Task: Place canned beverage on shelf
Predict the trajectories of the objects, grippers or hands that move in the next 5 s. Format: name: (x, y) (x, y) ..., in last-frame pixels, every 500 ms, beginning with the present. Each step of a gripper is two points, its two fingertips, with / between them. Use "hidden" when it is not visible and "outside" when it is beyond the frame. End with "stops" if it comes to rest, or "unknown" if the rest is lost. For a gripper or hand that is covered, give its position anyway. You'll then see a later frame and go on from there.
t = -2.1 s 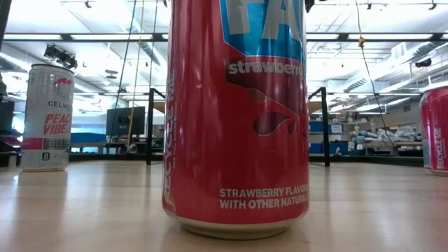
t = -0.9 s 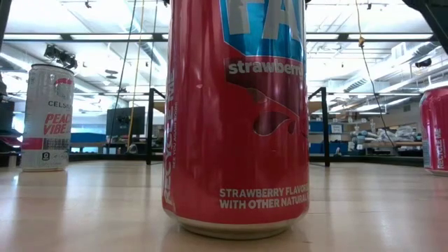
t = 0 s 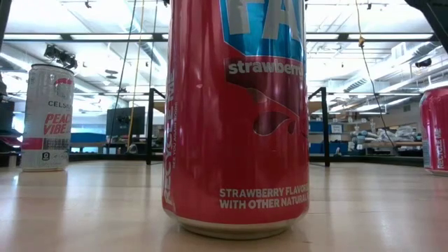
robot's right gripper: (213, 43)/(219, 51) (210, 53)/(218, 60) (211, 63)/(220, 67) (216, 66)/(223, 69) (215, 66)/(223, 68) (217, 62)/(226, 64) (217, 62)/(227, 65) (218, 63)/(228, 66) (218, 63)/(228, 65) (222, 44)/(233, 47) (252, 40)/(261, 41)

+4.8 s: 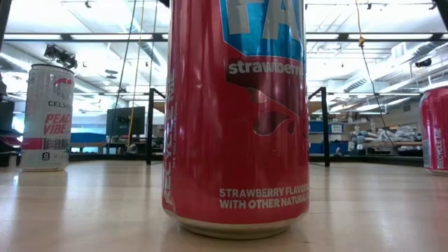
robot's left gripper: (174, 9)/outside (173, 10)/outside (173, 10)/outside (173, 10)/outside (173, 10)/outside (169, 12)/outside (168, 3)/outside outside (120, 22)/(120, 0) (121, 21)/outside (126, 11)/outside
robot's right gripper: (241, 34)/(251, 37) (259, 46)/(264, 47) (263, 49)/(264, 49) (261, 54)/(261, 54) (258, 55)/(258, 56) (267, 35)/(268, 35) (284, 7)/(284, 8) outside outside outside (317, 5)/(317, 6)

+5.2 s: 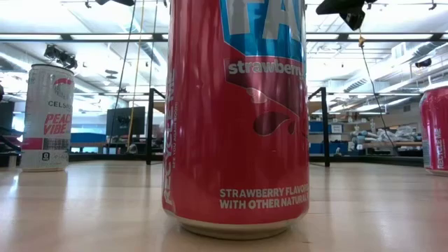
robot's left gripper: (134, 4)/outside outside outside (179, 6)/outside outside outside outside outside stops
robot's right gripper: (317, 13)/(317, 14) (318, 29)/(318, 30) (314, 28)/(314, 29) (312, 31)/(312, 32) (313, 32)/(312, 33) (310, 30)/(310, 31) (304, 40)/(304, 41) outside outside outside outside

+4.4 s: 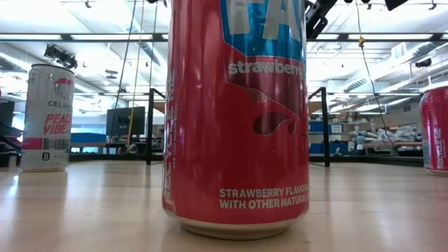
robot's right gripper: outside outside outside outside/(284, 23) outside outside outside outside/(249, 6) outside/(231, 44) outside/(232, 40) outside/(241, 36)

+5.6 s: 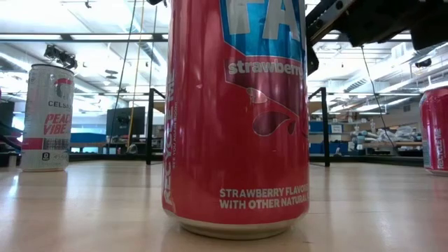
red strawberry Fanta can: (237, 104) (242, 102) (242, 102) (242, 102) (232, 97) (223, 91) (214, 85) (184, 78) (181, 84) (183, 90) (181, 111)
robot's left gripper: outside outside outside (199, 10)/outside (199, 11)/outside (199, 11)/outside (199, 11)/outside (183, 21)/outside (180, 39)/outside (173, 47)/outside (174, 46)/outside
robot's right gripper: outside/(237, 43) outside/(215, 56) outside/(210, 53) outside/(209, 52) outside/(210, 52) outside/(206, 58) outside/(196, 47) (190, 4)/(182, 66) (175, 32)/(182, 72) (176, 42)/(184, 73) (179, 56)/(189, 85)

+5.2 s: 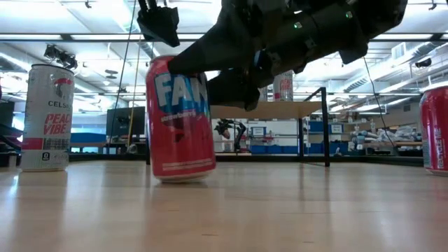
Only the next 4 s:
red strawberry Fanta can: (181, 119) (179, 120) (178, 120) (178, 120) (177, 120) (176, 104) (168, 91) (162, 82) (161, 81)
robot's left gripper: (176, 45)/outside (176, 45)/outside (176, 45)/outside (176, 45)/outside (177, 44)/outside (177, 44)/outside (180, 62)/(173, 19) (165, 73)/(154, 34) (171, 74)/(162, 35)
robot's right gripper: (172, 70)/(184, 98) (170, 64)/(181, 96) (171, 64)/(183, 102) (174, 100)/(190, 128) (164, 111)/(182, 138) (167, 107)/(179, 133) (156, 78)/(172, 108) (149, 70)/(169, 102) (148, 69)/(168, 101)

